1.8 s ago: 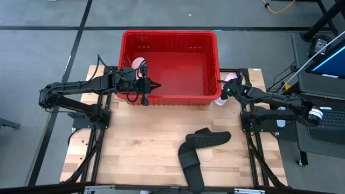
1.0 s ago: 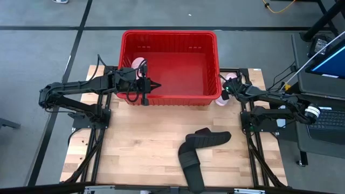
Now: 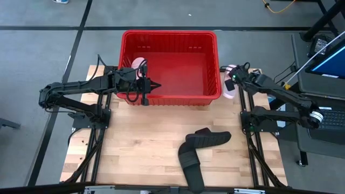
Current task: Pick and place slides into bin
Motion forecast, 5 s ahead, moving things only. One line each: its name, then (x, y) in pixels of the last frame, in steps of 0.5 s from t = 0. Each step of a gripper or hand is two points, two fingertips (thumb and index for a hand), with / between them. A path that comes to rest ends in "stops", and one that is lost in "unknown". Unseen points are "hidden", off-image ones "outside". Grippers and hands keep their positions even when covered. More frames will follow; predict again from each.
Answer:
pink slide: (230, 82) (227, 80) (223, 78) (213, 82) (197, 90) (188, 93) (185, 94) (182, 92) (181, 90) (180, 89) (177, 82)
robot's left gripper: (161, 85)/(161, 85) (161, 86)/(161, 86) (161, 86)/(161, 86) (162, 91)/(162, 91) (163, 95)/(163, 95) (171, 101)/(171, 103) (178, 97)/(180, 102) (180, 87)/(182, 91) (178, 83)/(179, 87) (177, 84)/(178, 84) (172, 78)/(172, 78)
robot's right gripper: (240, 76)/(240, 76) (245, 63)/(245, 63) (235, 67)/(235, 67) (219, 74)/(219, 74) (204, 81)/(204, 81) (194, 85)/(195, 85) (191, 85)/(191, 85) (190, 85)/(191, 85) (190, 85)/(191, 85) (189, 87)/(189, 87) (188, 89)/(189, 87)

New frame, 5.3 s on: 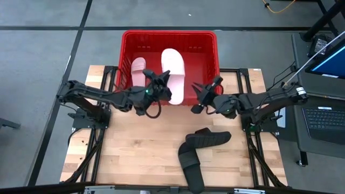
pink slide: (174, 76) (170, 69) (167, 62) (163, 60) (159, 63) (155, 65) (156, 67) (157, 68) (156, 69) stops
hand on the left: outside outside outside outside outside (119, 182)/(121, 176) (121, 180)/(124, 173) (123, 177)/(126, 170) stops
robot's left gripper: (170, 71)/(170, 72) (169, 64)/(169, 64) (163, 52)/(163, 52) (159, 49)/(159, 49) (154, 56)/(154, 56) (153, 58)/(153, 58) (155, 60)/(155, 60) (155, 60)/(155, 60) (155, 61)/(155, 61) (154, 63)/(154, 63) (153, 63)/(153, 64)
robot's right gripper: (192, 85)/(194, 83) (198, 84)/(198, 84) (195, 78)/(195, 78) (194, 70)/(194, 70) (196, 66)/(196, 66) stops

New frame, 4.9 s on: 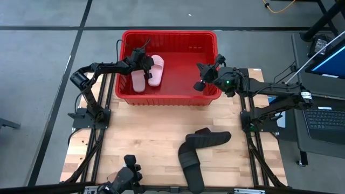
robot's left gripper: (153, 63)/(153, 64) (154, 63)/(154, 65) (152, 64)/(153, 67) (152, 63)/(153, 66) (152, 60)/(153, 62) (152, 55)/(152, 55) (154, 71)/(154, 71) (158, 88)/(158, 88) (159, 104)/(159, 104) (157, 115)/(157, 115) (161, 109)/(161, 109)
robot's right gripper: (197, 63)/(197, 63) (197, 64)/(197, 63) (197, 64)/(197, 64) (197, 64)/(197, 64) (196, 64)/(197, 64) (198, 63)/(198, 63) (200, 75)/(200, 74) (202, 80)/(202, 80) (199, 83)/(199, 83) (194, 105)/(194, 105) (207, 134)/(207, 134)

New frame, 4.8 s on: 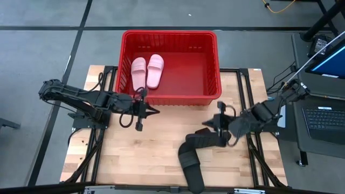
black slide: (191, 168) (191, 168) (191, 168) (191, 168) (191, 168) (191, 168) (191, 168) (191, 168) (192, 168) (192, 167) (191, 158)
robot's left gripper: (160, 112)/(160, 112) (161, 107)/(161, 107) (160, 115)/(160, 115) (161, 130)/(161, 130) (162, 141)/(162, 141) (160, 148)/(160, 148) (160, 149)/(160, 149) (160, 149)/(160, 149) (160, 149)/(160, 149) (162, 146)/(162, 146) (161, 139)/(161, 139)
robot's right gripper: (203, 124)/(203, 124) (210, 144)/(210, 144) (205, 154)/(205, 154) (202, 176)/(202, 176) (201, 172)/(201, 169) (198, 166)/(199, 160) (197, 166)/(198, 160) (197, 162)/(197, 157) (197, 159)/(197, 158) (194, 159)/(194, 158) (192, 148)/(193, 148)

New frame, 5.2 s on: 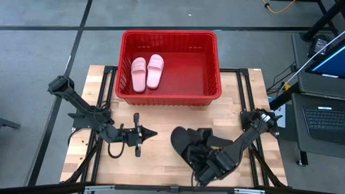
black slide: (190, 153) (184, 128) (180, 105) (181, 86) (181, 72) (178, 68) (177, 65) (177, 62) (176, 59) (176, 60) (175, 62)
hand on the right: outside outside outside outside outside outside (196, 191)/(201, 187) (196, 187)/(201, 182) (196, 182)/(201, 177) (194, 180)/(198, 174) (191, 179)/(195, 173)
robot's left gripper: (158, 134)/(158, 134) (148, 117)/(148, 117) (143, 108)/(143, 108) (149, 94)/(149, 94) (153, 89)/(153, 89) (147, 90)/(147, 90) stops
robot's right gripper: (192, 140)/(192, 139) (185, 112)/(185, 112) (185, 94)/(185, 94) (188, 72)/(188, 71) (188, 58)/(188, 58) (184, 56)/(184, 56) (182, 57)/(183, 57) (181, 56)/(181, 56) (180, 50)/(181, 50) (182, 54)/(182, 54) (181, 58)/(182, 58)

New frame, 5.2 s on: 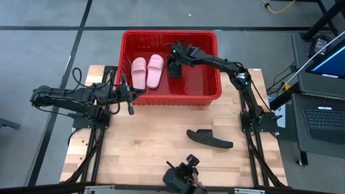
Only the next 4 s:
black slide: (175, 63) (174, 65) (173, 67) (172, 69) stops
robot's right gripper: (180, 58)/(181, 58) (180, 62)/(180, 61) (179, 61)/(179, 61) (177, 64)/(178, 63) (178, 65)/(180, 63) (177, 66)/(180, 64) (176, 62)/(178, 60) (184, 71)/(184, 71) (183, 99)/(183, 99)

